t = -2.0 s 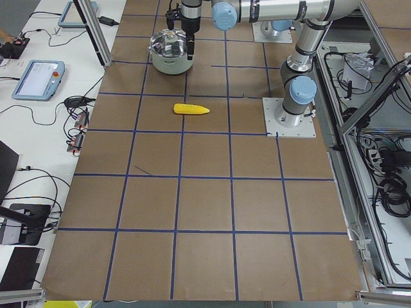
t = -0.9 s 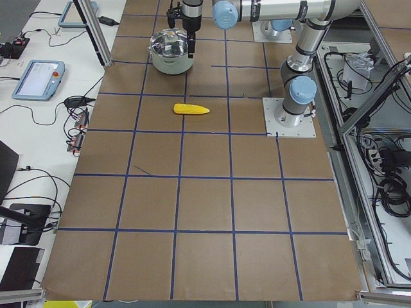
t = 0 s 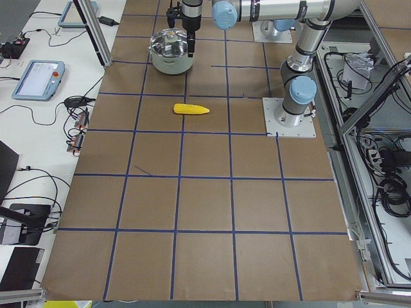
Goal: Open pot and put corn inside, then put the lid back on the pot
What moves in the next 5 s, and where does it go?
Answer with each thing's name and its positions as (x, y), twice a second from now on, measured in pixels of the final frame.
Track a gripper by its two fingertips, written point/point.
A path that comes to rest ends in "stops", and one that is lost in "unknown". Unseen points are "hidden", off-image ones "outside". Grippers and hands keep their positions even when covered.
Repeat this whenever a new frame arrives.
glass pot lid: (170, 41) (170, 41) (170, 41) (170, 41) (170, 41) (170, 41) (170, 41) (170, 40) (170, 34) (169, 25) (168, 12)
robot's left gripper: (191, 57)/(190, 44) (191, 57)/(190, 43) (191, 56)/(190, 43) (192, 55)/(190, 42) (192, 55)/(190, 42) (190, 63)/(190, 49) (179, 94)/(180, 81) (176, 108)/(177, 96) (176, 111)/(178, 98) (180, 112)/(181, 100) (183, 113)/(184, 101)
robot's right gripper: outside (178, 12)/(176, 2) (174, 30)/(171, 21) (172, 35)/(169, 26) (171, 40)/(168, 31) (171, 41)/(168, 33) (170, 41)/(168, 34) (170, 40)/(169, 35) (169, 37)/(168, 32) (167, 24)/(166, 19) outside

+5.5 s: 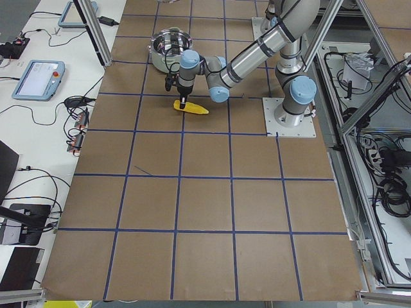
yellow corn cob: (190, 108) (192, 90) (193, 72) (190, 50) (182, 41) (176, 42) (174, 46) (171, 51) stops
robot's left gripper: (182, 110)/(182, 103) (181, 99)/(181, 96) (184, 70)/(183, 67) (181, 50)/(180, 48) (174, 42)/(173, 40) (164, 41)/(163, 39) (162, 43)/(161, 41) (162, 45)/(160, 35) (160, 45)/(160, 32) (175, 55)/(175, 41) (193, 59)/(191, 45)
robot's right gripper: outside outside outside outside outside outside outside outside outside (186, 4)/outside (181, 19)/(181, 14)

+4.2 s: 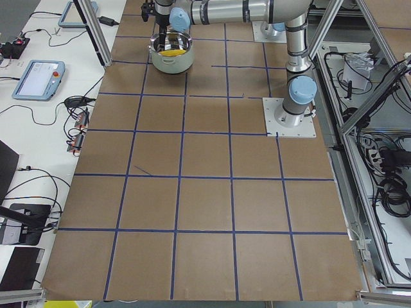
glass pot lid: hidden hidden hidden (173, 28) (172, 33) (172, 38) (172, 40) stops
robot's left gripper: (162, 48)/(163, 35) (183, 58)/(182, 44) (195, 58)/(193, 44) stops
robot's right gripper: outside (185, 11)/(185, 6) (178, 21)/(178, 16) (174, 28)/(173, 23) (173, 35)/(173, 30) (173, 38)/(172, 33) (173, 40)/(172, 35) (172, 40)/(171, 35) stops

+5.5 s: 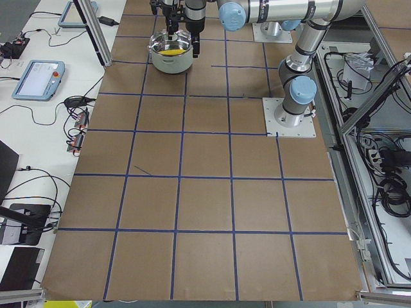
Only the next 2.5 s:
robot's left gripper: (195, 58)/(194, 43) (195, 58)/(194, 43) (195, 57)/(193, 43) (195, 57)/(194, 42) (203, 54)/(200, 40) (207, 52)/(204, 38)
robot's right gripper: (170, 41)/(168, 35) (169, 41)/(168, 31) (165, 32)/(164, 23) (169, 12)/(169, 3) outside outside

